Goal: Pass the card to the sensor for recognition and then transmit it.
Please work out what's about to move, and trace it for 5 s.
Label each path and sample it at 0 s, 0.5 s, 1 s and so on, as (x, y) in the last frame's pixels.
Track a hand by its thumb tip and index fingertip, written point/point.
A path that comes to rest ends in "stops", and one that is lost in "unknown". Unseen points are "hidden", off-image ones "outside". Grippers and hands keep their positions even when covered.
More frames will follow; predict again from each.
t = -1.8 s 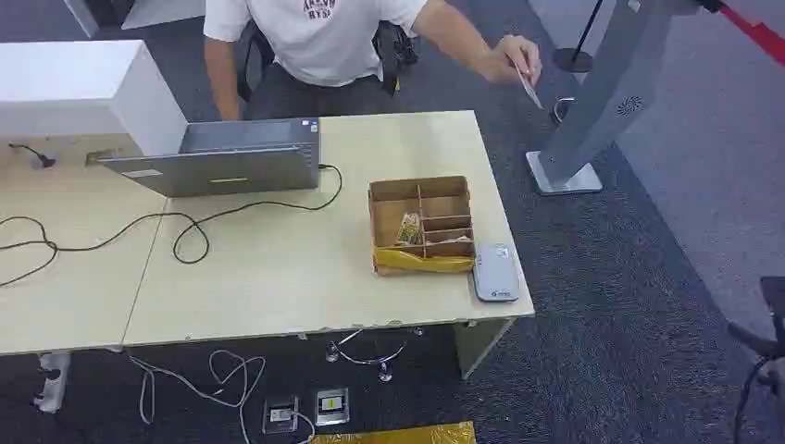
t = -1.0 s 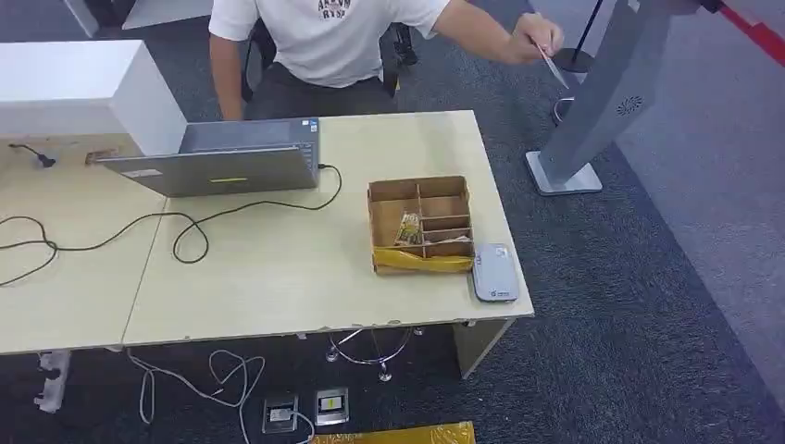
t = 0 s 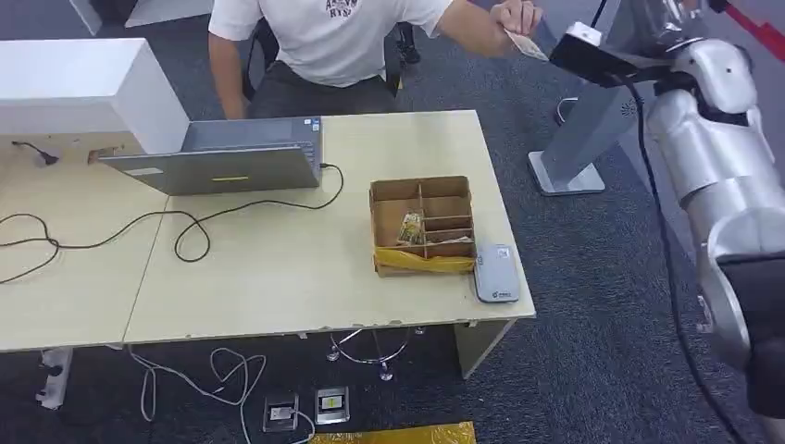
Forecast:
printed ID card: (525, 44) (471, 43) (459, 70) (467, 61) (470, 74) (494, 112) (519, 151) (529, 178) (523, 212) (513, 243) (509, 254)
right robot hand: outside (500, 29)/(487, 0) (478, 49)/(456, 2) (469, 60)/(465, 43) (471, 67)/(467, 56) (497, 108)/(493, 98) (522, 149)/(519, 139) (533, 176)/(529, 167) (528, 212)/(525, 202) (519, 242)/(516, 233) (515, 252)/(511, 244)
human hand on the left: (504, 33)/(515, 28) (455, 44)/(470, 39) (439, 67)/(451, 69) (449, 71)/(457, 63) (433, 128)/(442, 130) (433, 138)/(442, 139) (433, 148)/(442, 149) stops

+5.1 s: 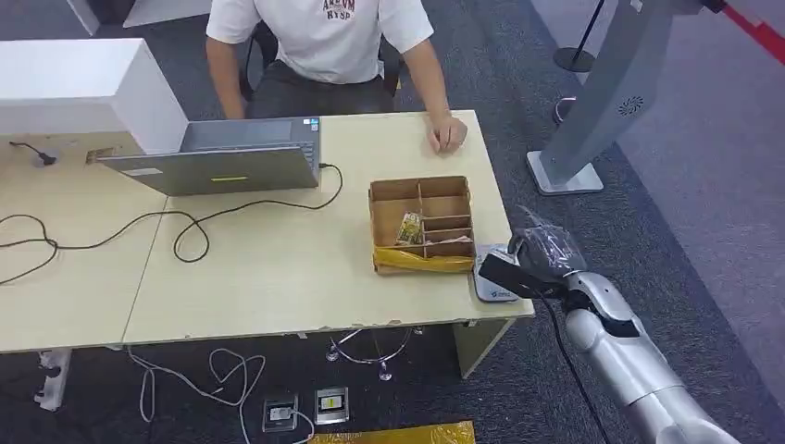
printed ID card: (508, 255) (509, 256) (505, 257) (501, 258) (513, 224) (543, 114) (521, 63) (489, 76) (427, 135) (405, 144) (405, 144)
right robot hand: (514, 254)/(510, 245) (515, 255)/(513, 247) (512, 257)/(509, 248) (509, 258)/(505, 249) (520, 224)/(516, 215) (549, 114)/(543, 104) (529, 65)/(523, 56) (492, 85)/(493, 70) (467, 112)/(487, 49) (433, 129)/(454, 53) (445, 189)/(460, 117)
human hand on the left: (434, 150)/(443, 151) (434, 150)/(443, 151) (428, 147)/(436, 150) (421, 144)/(430, 149) (408, 132)/(421, 144) (412, 85)/(428, 104) (456, 86)/(485, 69) (472, 88)/(495, 70) (426, 127)/(437, 127) (430, 139)/(440, 140) (430, 134)/(440, 135)

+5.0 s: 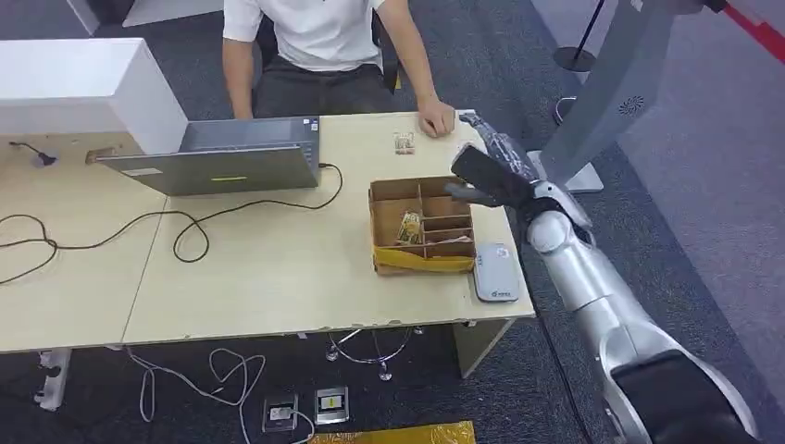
white card: (449, 240) (449, 240) (449, 240) (449, 240) (449, 240) (449, 240) (449, 240) (445, 243) (443, 201) (444, 142) (437, 85)
right robot hand: (445, 189)/(460, 117) (452, 232)/(460, 170) (454, 243)/(467, 193) (454, 243)/(471, 186) (446, 247)/(460, 193) (440, 248)/(442, 194) (442, 250)/(438, 200) (444, 244)/(442, 232) (446, 197)/(440, 189) (450, 132)/(442, 125) (442, 78)/(435, 71)
human hand on the left: (430, 134)/(440, 135) (432, 134)/(442, 135) (432, 134)/(442, 135) (432, 134)/(442, 135) (433, 134)/(442, 135) (433, 134)/(442, 135) (433, 134)/(442, 135) (433, 134)/(442, 135) (431, 132)/(440, 134) (429, 129)/(439, 131) (424, 105)/(437, 112)

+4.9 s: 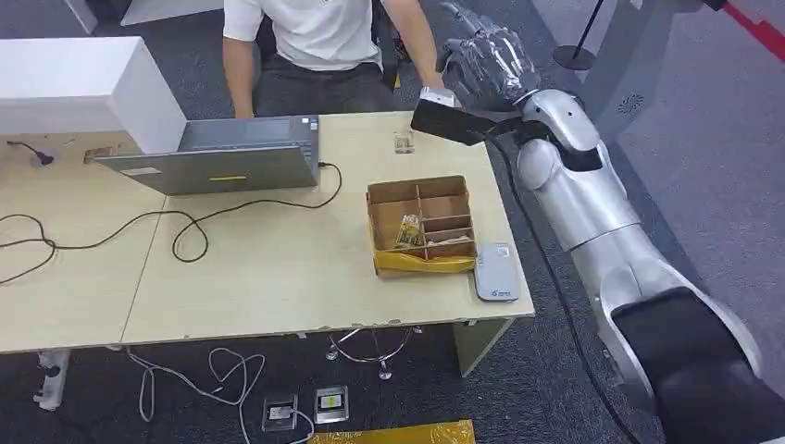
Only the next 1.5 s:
white card: (442, 81) (420, 101) (411, 108) (461, 174)
right robot hand: (446, 74)/(439, 66) (426, 96)/(417, 91) (413, 104)/(400, 86) (435, 52)/(435, 4)
human hand on the left: (427, 108)/(440, 114) (411, 93)/(424, 103) (411, 112)/(422, 115) (456, 155)/(466, 164)

